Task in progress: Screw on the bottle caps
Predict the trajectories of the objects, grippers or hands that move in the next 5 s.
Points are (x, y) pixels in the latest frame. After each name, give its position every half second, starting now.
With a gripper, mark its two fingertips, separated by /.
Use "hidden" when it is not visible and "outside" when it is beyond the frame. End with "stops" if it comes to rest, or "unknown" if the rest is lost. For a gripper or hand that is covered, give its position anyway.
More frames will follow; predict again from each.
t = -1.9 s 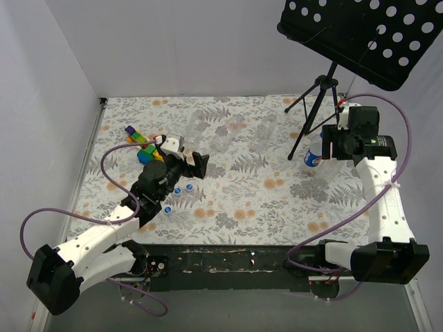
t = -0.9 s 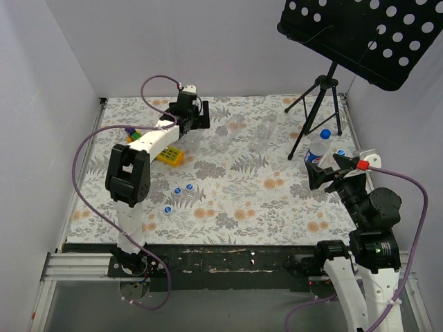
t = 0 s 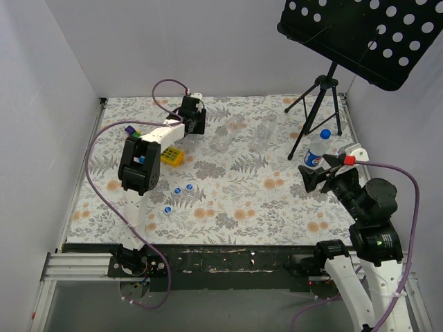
clear plastic bottle: (195, 130) (177, 96) (160, 127) (156, 135) (155, 137) (154, 139) (158, 143) (163, 151) (183, 172) (221, 167) (238, 170)
blue and white bottle cap: (167, 210) (167, 210) (167, 210) hidden hidden hidden hidden hidden hidden (248, 207) (248, 207)
robot's left gripper: (188, 128)/(199, 129) (170, 105)/(183, 106) (154, 138)/(167, 141) (153, 144)/(167, 149) (152, 143)/(166, 148) (151, 143)/(165, 148) (154, 144)/(170, 151) (160, 149)/(176, 156) (158, 159)/(176, 167) (165, 160)/(184, 168) (166, 167)/(186, 164)
robot's right gripper: (300, 164)/(323, 155) (272, 177)/(282, 164) (218, 208)/(224, 192) (188, 215)/(192, 199) (171, 213)/(173, 197) (168, 211)/(168, 205) (213, 205)/(215, 200) (245, 207)/(249, 203) (247, 213)/(257, 204) (242, 201)/(254, 191) (249, 171)/(266, 156)

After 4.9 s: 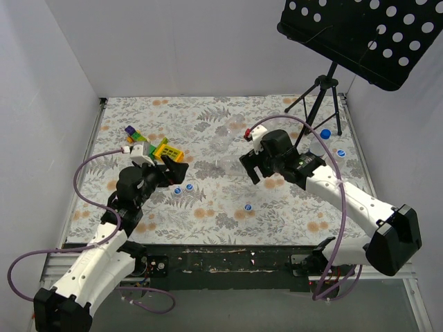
clear plastic bottle: (237, 169) (244, 176) (246, 178) (246, 173) (236, 163) (224, 181) (221, 182) (217, 181) (206, 167) (191, 165) (181, 172)
robot's left gripper: (167, 166)/(187, 163) (160, 161)/(181, 161) (162, 163)/(183, 165) (171, 163)/(190, 170) (187, 167)/(200, 175) (213, 170)/(221, 187) (219, 171)/(224, 192) (222, 175)/(225, 188) (206, 153)/(216, 161) (185, 160)/(199, 166) (177, 167)/(192, 173)
robot's right gripper: (249, 173)/(267, 159) (239, 169)/(249, 150) (243, 183)/(250, 171) (247, 178)/(254, 167) (239, 171)/(247, 162) (227, 187)/(230, 178) (226, 190)/(227, 181) (224, 192)/(225, 182) (227, 183)/(238, 170) (241, 194)/(256, 185) (243, 207)/(253, 199)

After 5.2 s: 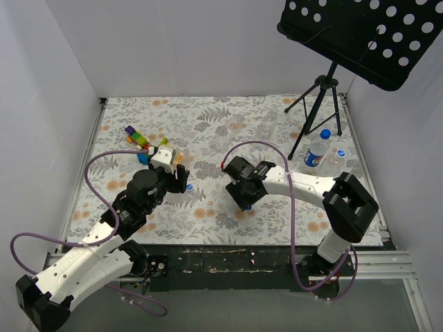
clear plastic bottle: (177, 171) (176, 169) (181, 172) (187, 176) (197, 184) (206, 190) (209, 192) (209, 193) (209, 196) (208, 204) (209, 208)
blue and white bottle cap: (248, 207) (248, 207) hidden hidden hidden (239, 178) (234, 182) (231, 186) (230, 186) (230, 194) (230, 197)
robot's left gripper: (173, 165)/(188, 170) (172, 165)/(187, 169) (173, 165)/(188, 170) (177, 166)/(191, 172) (198, 179)/(206, 192) (211, 178)/(215, 194) (210, 186)/(214, 203) (210, 188)/(214, 204) (211, 190)/(214, 206) (212, 197)/(214, 213) (216, 207)/(216, 222)
robot's right gripper: (243, 208)/(253, 201) (244, 209)/(252, 203) (245, 209)/(251, 204) (246, 209)/(251, 205) (240, 193)/(245, 187) (241, 178)/(244, 171) (232, 187)/(233, 179) (228, 190)/(229, 182) (228, 190)/(228, 182) (228, 197)/(227, 189) (231, 204)/(229, 196)

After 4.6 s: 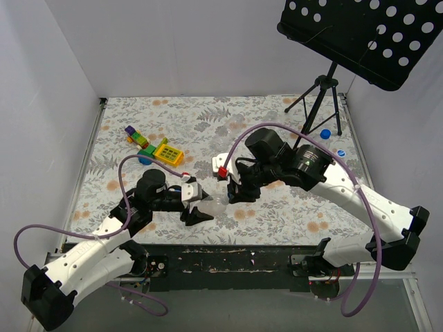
clear plastic bottle: (208, 206) (209, 209) (210, 205) (210, 191) (216, 189) (219, 189) (220, 178) (222, 171) (225, 185) stops
blue and white bottle cap: (230, 197) (230, 198) (230, 193) hidden hidden hidden hidden (234, 153) (241, 169) stops
robot's left gripper: (213, 201)/(214, 217) (217, 208)/(216, 223) (213, 203)/(215, 218) (212, 186)/(218, 200) (218, 182)/(225, 196) (218, 181)/(227, 193) (220, 169)/(231, 180) (222, 167)/(230, 179) (230, 183)/(233, 198) stops
robot's right gripper: (229, 200)/(228, 192) (231, 204)/(229, 196) (227, 200)/(226, 192) (227, 182)/(229, 175) (233, 178)/(237, 175) (233, 177)/(239, 176) (227, 166)/(241, 161) (240, 156)/(253, 141) (244, 173)/(246, 154) (242, 182)/(242, 164) (241, 174)/(241, 172)

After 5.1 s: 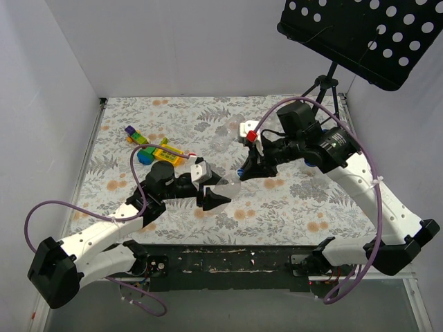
clear plastic bottle: (223, 189) (221, 187) (216, 180) (215, 174) (216, 172) (217, 172) (219, 183) (221, 194) (221, 189) stops
blue and white bottle cap: (241, 173) (238, 172) (231, 166) (228, 159) (229, 155) (229, 154) (235, 165) (240, 171) stops
robot's left gripper: (228, 184)/(231, 198) (224, 186)/(227, 200) (216, 179)/(223, 192) (213, 167)/(222, 180) (217, 167)/(225, 180) (217, 167)/(226, 180) (222, 174)/(226, 188) (227, 191)/(225, 207) (225, 183)/(226, 198) stops
robot's right gripper: (240, 173)/(240, 173) (239, 177)/(239, 175) (233, 172)/(235, 170) (233, 173)/(244, 163) (226, 161)/(239, 150) (226, 157)/(232, 152) (230, 164)/(234, 159) (239, 178)/(239, 171) (239, 176)/(240, 168) (239, 177)/(240, 170) (237, 179)/(238, 171)

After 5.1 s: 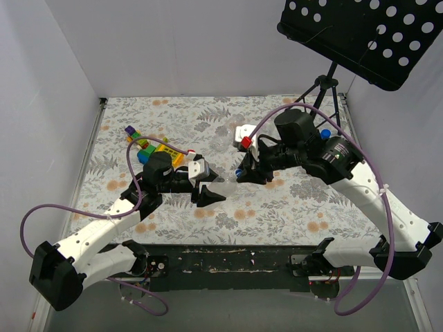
clear plastic bottle: (219, 187) (219, 188) (221, 191) (222, 189) (221, 185) (218, 178) (216, 175) (218, 170) (221, 180) (223, 186) (223, 189)
blue and white bottle cap: (239, 173) (238, 174) (238, 174) hidden hidden hidden hidden (228, 151) (235, 162) (238, 168) (239, 170)
robot's left gripper: (225, 182)/(226, 198) (225, 184)/(226, 199) (225, 187)/(227, 201) (229, 185)/(233, 199) (223, 176)/(230, 190) (217, 169)/(227, 181) (215, 167)/(225, 178) (214, 166)/(225, 177) (226, 176)/(232, 189) (229, 180)/(233, 194) (229, 181)/(233, 196)
robot's right gripper: (237, 178)/(237, 171) (237, 178)/(238, 170) (236, 181)/(237, 173) (238, 177)/(240, 170) (234, 171)/(238, 166) (226, 162)/(232, 158) (224, 159)/(230, 155) (229, 157)/(245, 144) (237, 174)/(243, 154) (235, 176)/(237, 157) (235, 174)/(235, 167)

